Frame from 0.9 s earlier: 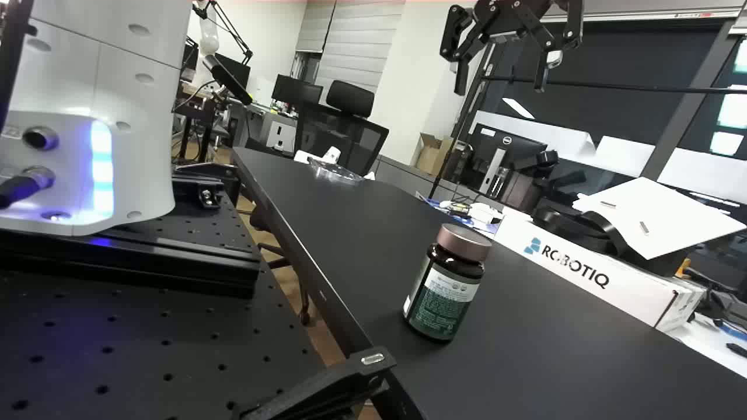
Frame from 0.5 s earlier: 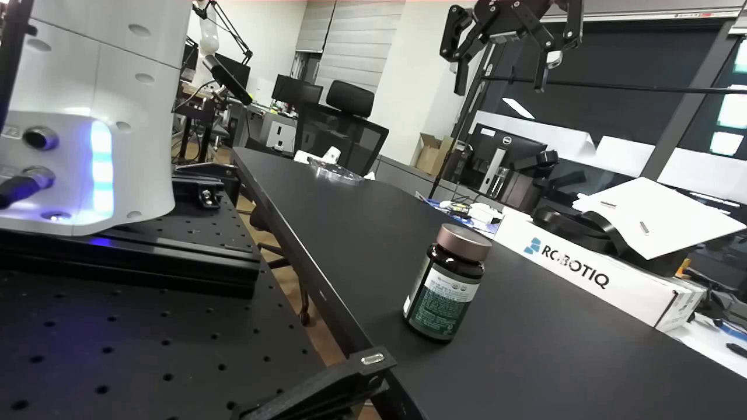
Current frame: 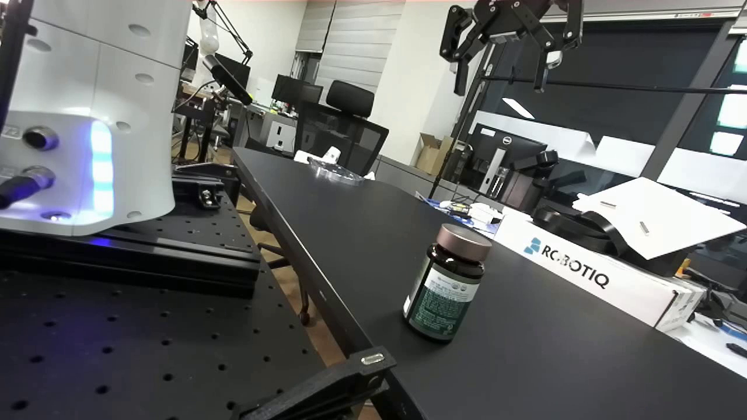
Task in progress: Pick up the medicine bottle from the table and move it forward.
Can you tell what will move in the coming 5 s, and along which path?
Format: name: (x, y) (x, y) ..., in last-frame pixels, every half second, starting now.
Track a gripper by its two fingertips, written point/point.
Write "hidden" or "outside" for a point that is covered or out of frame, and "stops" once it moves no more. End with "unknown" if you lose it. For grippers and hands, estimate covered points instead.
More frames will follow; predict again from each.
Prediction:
dark medicine bottle with green label: (447, 284) (447, 284) (447, 284) (447, 284) (448, 282) (449, 281) (452, 273) (460, 225) (462, 190) (469, 192) (488, 197)
gripper: (537, 91)/(464, 95) (551, 107)/(474, 106) (541, 157)/(462, 142) (536, 203)/(457, 182) (522, 238)/(443, 210) (509, 257)/(437, 228) (492, 254)/(445, 234) (496, 199)/(454, 186) (495, 166)/(455, 157) (495, 166)/(454, 157) (514, 173)/(476, 165)

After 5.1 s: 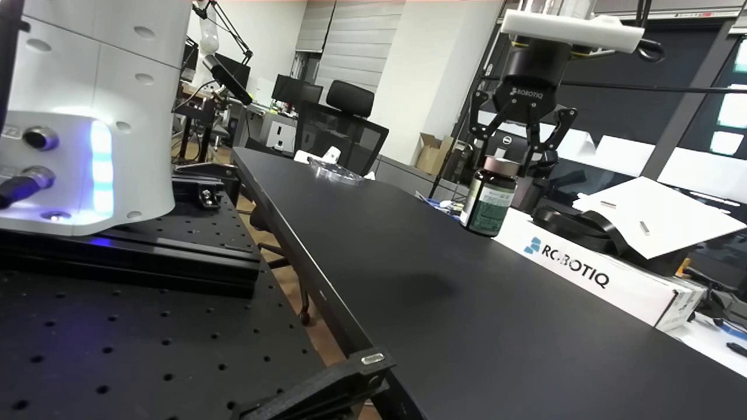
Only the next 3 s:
dark medicine bottle with green label: (490, 197) (512, 219) (510, 234) (516, 242) (517, 248) stops
gripper: (519, 176)/(482, 167) (536, 200)/(505, 192) (533, 219)/(506, 210) (541, 226)/(514, 217) (542, 233)/(515, 223) (550, 227)/(511, 214) (573, 190)/(528, 178)

